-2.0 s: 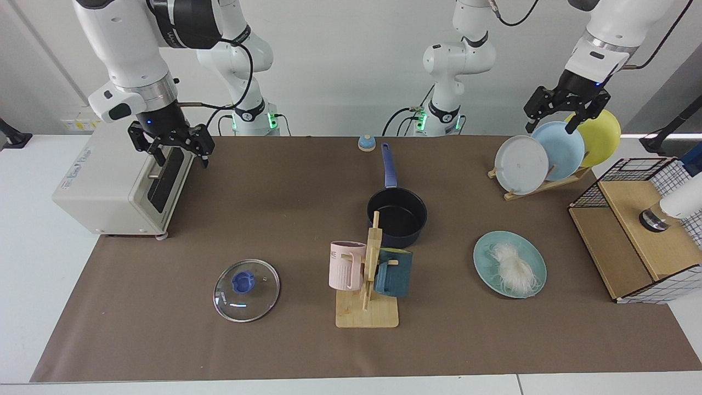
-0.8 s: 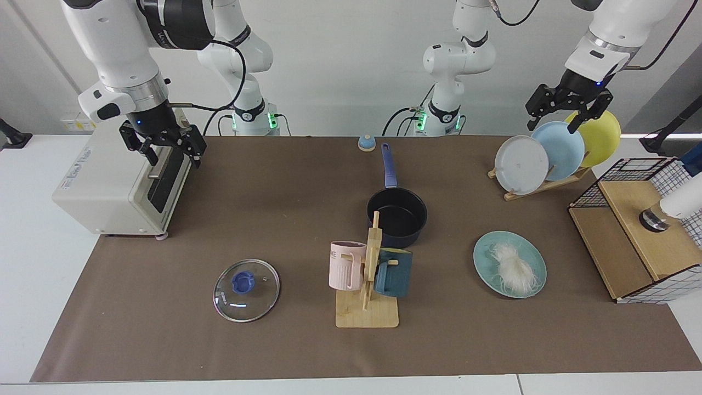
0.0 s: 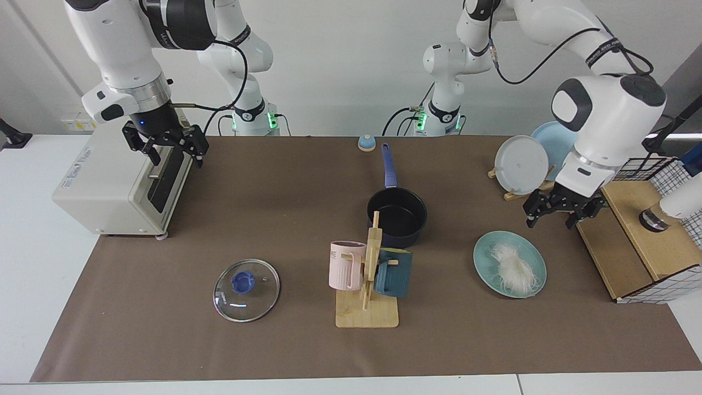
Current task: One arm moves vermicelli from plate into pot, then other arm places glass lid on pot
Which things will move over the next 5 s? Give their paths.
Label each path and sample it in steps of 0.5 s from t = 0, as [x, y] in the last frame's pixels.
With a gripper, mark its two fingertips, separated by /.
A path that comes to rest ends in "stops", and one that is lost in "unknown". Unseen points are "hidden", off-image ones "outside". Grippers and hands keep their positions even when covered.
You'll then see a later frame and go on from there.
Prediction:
white vermicelli bundle: [513, 269] [513, 269] [513, 269] [514, 271] [514, 271] [516, 232] [431, 200] [412, 210] [401, 217] [398, 221] [395, 221]
glass lid with blue knob: [246, 290] [246, 290] [246, 290] [246, 290] [246, 290] [246, 290] [246, 290] [246, 290] [246, 290] [245, 285] [245, 272]
robot's left gripper: [530, 225]/[567, 226] [513, 269]/[545, 267] [502, 275]/[532, 273] [500, 278]/[523, 277] [503, 277]/[518, 275] [504, 241]/[518, 240] [420, 204]/[434, 203] [397, 212]/[411, 211] [387, 218]/[400, 217] [396, 219]/[421, 217] [467, 177]/[501, 174]
robot's right gripper: [161, 164]/[200, 167] [168, 172]/[208, 174] [184, 242]/[223, 242] [211, 286]/[247, 285] [216, 290]/[251, 290] [226, 291]/[260, 290] [230, 288]/[264, 287] [229, 287]/[263, 286] [234, 287]/[257, 286] [232, 283]/[255, 283] [232, 268]/[256, 268]

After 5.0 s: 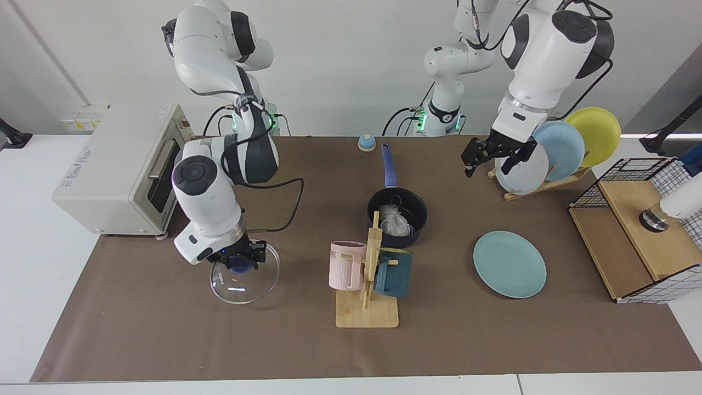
glass lid with blue knob: [245, 272] [272, 207] [346, 179] [388, 211] [398, 213] stops
robot's left gripper: [469, 175]/[502, 173] [500, 160]/[538, 159] [498, 154]/[535, 149] [502, 160]/[536, 157] [518, 165]/[552, 162] [526, 165]/[559, 161] stops
robot's right gripper: [232, 267]/[256, 266] [257, 203]/[282, 203] [332, 172]/[355, 174] [378, 204]/[400, 206] [391, 206]/[413, 208] [388, 205]/[409, 205] [388, 205]/[409, 205] [386, 203]/[412, 204] [384, 202]/[415, 203] [352, 191]/[389, 193] [217, 170]/[258, 173]

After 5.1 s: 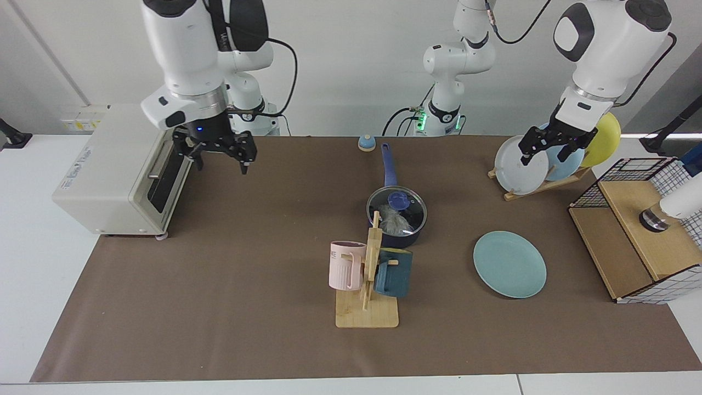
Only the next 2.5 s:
robot's right gripper: [205, 169]/[246, 173] [180, 189]/[217, 193] [185, 188]/[222, 191] [194, 180]/[231, 182] stops

